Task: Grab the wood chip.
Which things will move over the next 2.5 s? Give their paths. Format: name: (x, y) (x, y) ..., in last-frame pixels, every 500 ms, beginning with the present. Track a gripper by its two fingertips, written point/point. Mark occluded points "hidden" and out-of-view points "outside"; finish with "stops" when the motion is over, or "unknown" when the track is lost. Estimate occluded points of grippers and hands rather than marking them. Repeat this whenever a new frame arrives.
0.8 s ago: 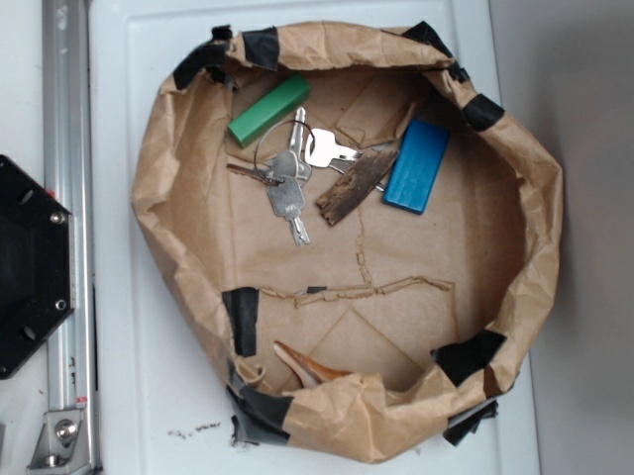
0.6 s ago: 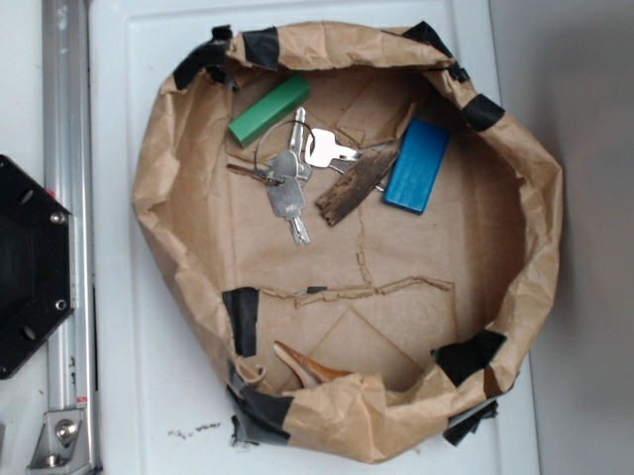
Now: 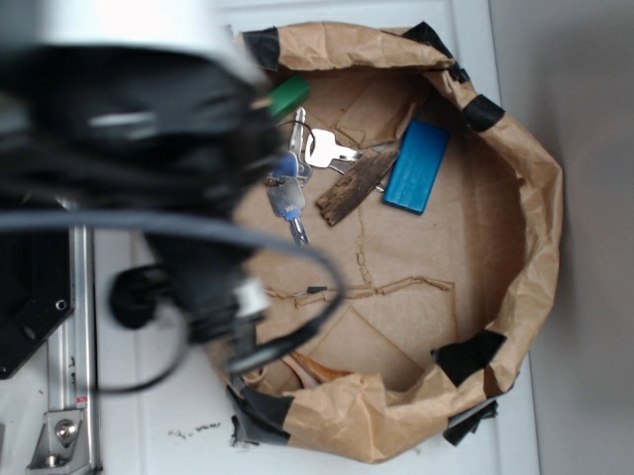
brown wood chip: (357, 185) (356, 185) (355, 187) (360, 190) (370, 196) (377, 200)
blue rectangular block: (416, 166) hidden (414, 165) (422, 168) (435, 172) (445, 175)
black robot gripper: (99, 153)/(263, 158) (284, 124)/(451, 184) (304, 132)/(435, 176) (325, 144)/(434, 178) (347, 158)/(443, 187) (365, 169)/(451, 194)

